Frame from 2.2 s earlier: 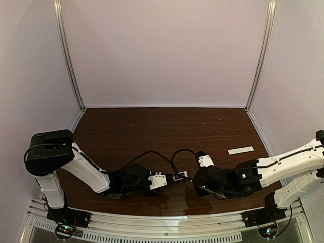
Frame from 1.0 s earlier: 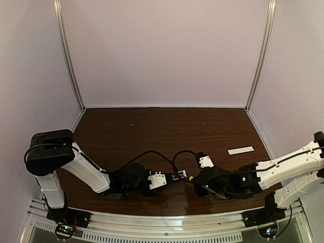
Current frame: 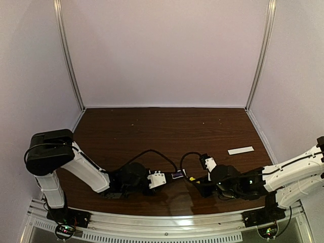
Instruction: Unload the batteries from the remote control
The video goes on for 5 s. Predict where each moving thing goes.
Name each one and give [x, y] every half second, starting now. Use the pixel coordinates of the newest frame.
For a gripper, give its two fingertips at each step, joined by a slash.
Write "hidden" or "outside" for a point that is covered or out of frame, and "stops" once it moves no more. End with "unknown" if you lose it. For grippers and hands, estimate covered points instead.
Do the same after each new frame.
white remote control: [169, 177] [168, 179] [167, 180] [167, 181] [166, 182] [166, 184] [166, 187] [166, 187] [170, 183] [171, 182] [172, 181]
yellow-handled screwdriver: [193, 180] [195, 183] [196, 186] [196, 186] [196, 187] [197, 189] [198, 192] [198, 192] [200, 186] stops
purple battery: [178, 176] [178, 177] [178, 178] [177, 179] [177, 180] [177, 183] [176, 187] [176, 187] [180, 183] [186, 193] [188, 196]
purple battery: [177, 174] [177, 175] [178, 176] [177, 177] [176, 178] [176, 181] [176, 185] [176, 185] [180, 181] [181, 179] [183, 179]
left gripper: [161, 176]/[164, 184] [160, 177]/[163, 185] [160, 178]/[162, 186] [159, 179]/[162, 187] [159, 179]/[161, 188] [158, 181]/[160, 189] [157, 184]/[159, 192] [157, 184]/[158, 192] [160, 181]/[162, 189] [162, 180]/[163, 188] [163, 179]/[164, 187]
right gripper: [195, 184]/[198, 179] [196, 187]/[199, 182] [198, 189]/[201, 184] [198, 190]/[201, 185] [198, 191]/[201, 185] [199, 193]/[202, 187] [200, 195]/[203, 190] [200, 195]/[203, 190] [202, 190]/[204, 184] stops

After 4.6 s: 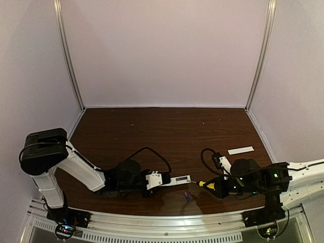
white remote control: [172, 181] [173, 181] [174, 183] [175, 191] [174, 198] [173, 201] [172, 201] stops
yellow-handled screwdriver: [204, 185] [201, 185] [199, 180] [199, 181] [197, 191] [195, 197] [194, 197] [192, 197] [190, 198] stops
purple battery: [182, 179] [183, 179] [184, 181] [185, 189] [184, 197] [183, 201] [183, 202] stops
left gripper: [162, 179]/[164, 187] [163, 179]/[165, 187] [164, 180]/[165, 189] [164, 186]/[164, 195] [163, 192]/[162, 201] [163, 195]/[161, 204] stops
right gripper: [206, 188]/[208, 182] [203, 188]/[205, 183] [202, 184]/[204, 178] [202, 184]/[203, 179] [200, 194]/[200, 188] [198, 199]/[198, 193] [197, 199]/[197, 193] [195, 199]/[195, 193] [193, 200]/[193, 194] [192, 200]/[192, 195] [191, 200]/[190, 195]

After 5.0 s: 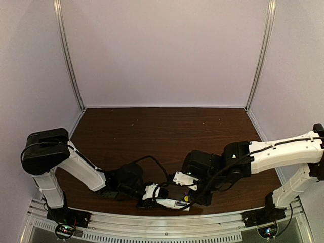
white remote control: [171, 203] [170, 203] [170, 203] [170, 203] [170, 201] [170, 197] stops
yellow-handled screwdriver: [188, 198] [187, 197] [186, 196] [186, 196] [189, 191] [193, 185] [194, 187] [189, 191] [188, 192] [187, 192] [187, 190]
purple battery: [181, 204] [180, 204] [179, 204] [179, 204] [179, 201] [180, 197] stops
right gripper: [191, 200]/[190, 195] [191, 199]/[189, 194] [191, 197]/[188, 192] [191, 196]/[188, 192] [194, 192]/[190, 187] [197, 186]/[194, 181] [198, 188]/[194, 184] [193, 192]/[189, 189] [192, 193]/[187, 190] [191, 193]/[186, 190] [190, 190]/[185, 187]

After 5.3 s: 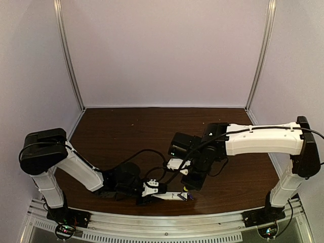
white remote control: [169, 195] [168, 191] [167, 188] [167, 185] [167, 181] [165, 175] [163, 167] [161, 164] stops
yellow-handled screwdriver: [186, 188] [185, 183] [183, 179] [184, 172] [192, 157] [204, 144] hidden hidden hidden hidden hidden
purple battery: [191, 195] [196, 192] [201, 190] stops
purple battery: [182, 197] [188, 207] [191, 209] [189, 203] [188, 199] stops
left gripper: [159, 191]/[158, 199] [158, 188]/[159, 196] [157, 185]/[158, 193] [157, 183]/[158, 191] [156, 180]/[158, 187] [154, 175]/[157, 182] [153, 169]/[157, 175] [152, 166]/[157, 173] stops
right gripper: [190, 188]/[185, 185] [189, 183]/[184, 179] [188, 179]/[182, 176] [189, 174]/[185, 169] [195, 160]/[195, 155] [203, 148]/[208, 145] [194, 152]/[200, 150] [193, 156]/[198, 154] [192, 160]/[198, 157] [192, 161]/[198, 158] [189, 159]/[201, 156]

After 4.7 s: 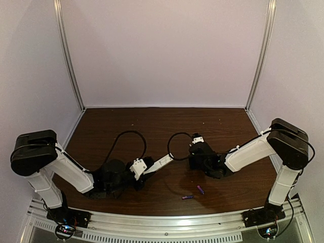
white remote control: [158, 164] [159, 165] [162, 164] [162, 164] [164, 162] [167, 163] [170, 167] [172, 170] stops
left gripper: [149, 166]/[154, 173] [149, 166]/[154, 173] [152, 165]/[158, 171] [154, 166]/[160, 171] [157, 165]/[164, 168] [161, 166]/[169, 169] [165, 170]/[173, 172] [166, 172]/[177, 173] [159, 170]/[181, 172] [133, 153]/[165, 159] [92, 137]/[124, 141]
right gripper: [191, 161]/[198, 158] [188, 158]/[202, 155] [189, 148]/[209, 145] [192, 145]/[214, 141] [193, 145]/[214, 141] [192, 146]/[212, 141] [190, 147]/[210, 141] [189, 147]/[209, 141] [189, 148]/[208, 142] stops

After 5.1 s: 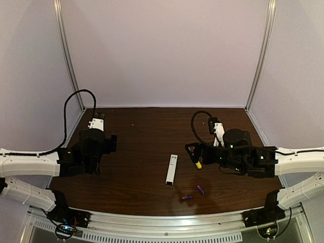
left gripper: [83, 134]/[115, 137] [65, 133]/[93, 134] [62, 132]/[88, 133] stops
right gripper: [186, 147]/[206, 143] [184, 148]/[203, 143] [183, 148]/[202, 144] [185, 147]/[204, 143] [188, 145]/[208, 141] [192, 143]/[212, 139] [202, 140]/[224, 136] [226, 135]/[250, 132] [237, 133]/[262, 131] [239, 132]/[265, 131] [240, 131]/[266, 130]

